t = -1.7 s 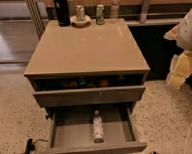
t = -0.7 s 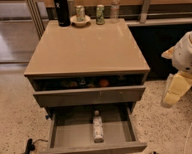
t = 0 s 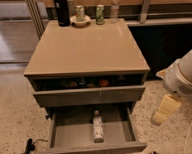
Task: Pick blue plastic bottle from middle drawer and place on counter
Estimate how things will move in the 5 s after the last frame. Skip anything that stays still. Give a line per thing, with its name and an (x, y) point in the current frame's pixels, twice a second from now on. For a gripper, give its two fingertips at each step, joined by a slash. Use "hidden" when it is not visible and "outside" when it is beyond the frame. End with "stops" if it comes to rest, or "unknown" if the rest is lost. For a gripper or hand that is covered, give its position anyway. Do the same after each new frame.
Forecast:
robot gripper: (155, 123)/(156, 75) (145, 132)/(152, 88) (135, 142)/(148, 100) (130, 144)/(143, 107) (124, 147)/(138, 114) (115, 148)/(131, 119) (111, 147)/(126, 120) (108, 146)/(124, 121) (105, 147)/(122, 122) (97, 146)/(115, 123) (92, 143)/(111, 123)

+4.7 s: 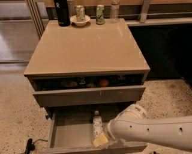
robot gripper: (95, 145)/(113, 124) (90, 143)/(109, 123) (86, 140)/(106, 123) (83, 138)/(104, 123) (83, 138)/(104, 123) (83, 137)/(104, 123) (83, 137)/(104, 124) (82, 136)/(103, 124) (83, 137)/(103, 125) (82, 137)/(103, 126) (81, 137)/(102, 127)

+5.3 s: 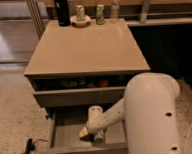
blue-labeled plastic bottle: (98, 127) (95, 127) (93, 127) (93, 127) (93, 127) (93, 127) (93, 126) (92, 126) (92, 128) stops
robot gripper: (80, 137)/(102, 127) (86, 135)/(99, 128) (88, 134)/(98, 129) (88, 134)/(98, 130) (88, 134)/(98, 129) (88, 134)/(98, 129) (88, 133)/(98, 128) (88, 134)/(98, 128) (88, 137)/(97, 130) stops

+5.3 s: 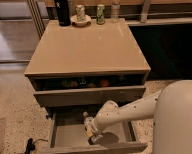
blue-labeled plastic bottle: (92, 128) (94, 127) (95, 125) (96, 123) (97, 123) (97, 124) (96, 124) (96, 124) (96, 123) (97, 119) (97, 117)
robot gripper: (89, 137)/(98, 129) (90, 135)/(99, 127) (91, 134)/(100, 125) (93, 133)/(102, 124) (95, 133)/(104, 124) (96, 134)/(103, 125) (97, 134)/(104, 125) (98, 135)/(104, 124) (101, 134)/(105, 122) (103, 130)/(106, 117) (104, 128)/(106, 114)

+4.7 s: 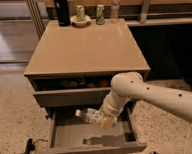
blue-labeled plastic bottle: (97, 118) (96, 117) (97, 114) (99, 107) (104, 99) (104, 91) (104, 83) (105, 75) (106, 66) (104, 63) (102, 59)
robot gripper: (104, 128)/(106, 115) (104, 128)/(106, 114) (104, 124)/(106, 111) (105, 118)/(108, 104) (109, 110)/(112, 94) (111, 102)/(112, 86) (112, 94)/(113, 78) (112, 86)/(114, 69) (111, 78)/(113, 61) (108, 74)/(111, 58) (105, 71)/(109, 55)

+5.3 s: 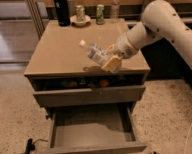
blue-labeled plastic bottle: (101, 57) (101, 55) (101, 49) (103, 40) (102, 35) (101, 33) (101, 33) (103, 33) (104, 33) (111, 32) (119, 32)
robot gripper: (104, 69)/(109, 54) (104, 68)/(109, 52) (104, 62)/(109, 46) (103, 54)/(109, 39) (101, 49)/(108, 35) (98, 48)/(106, 35) (97, 48)/(105, 36) (98, 48)/(107, 36) (99, 48)/(108, 36) (106, 47)/(115, 35) (113, 45)/(123, 34)

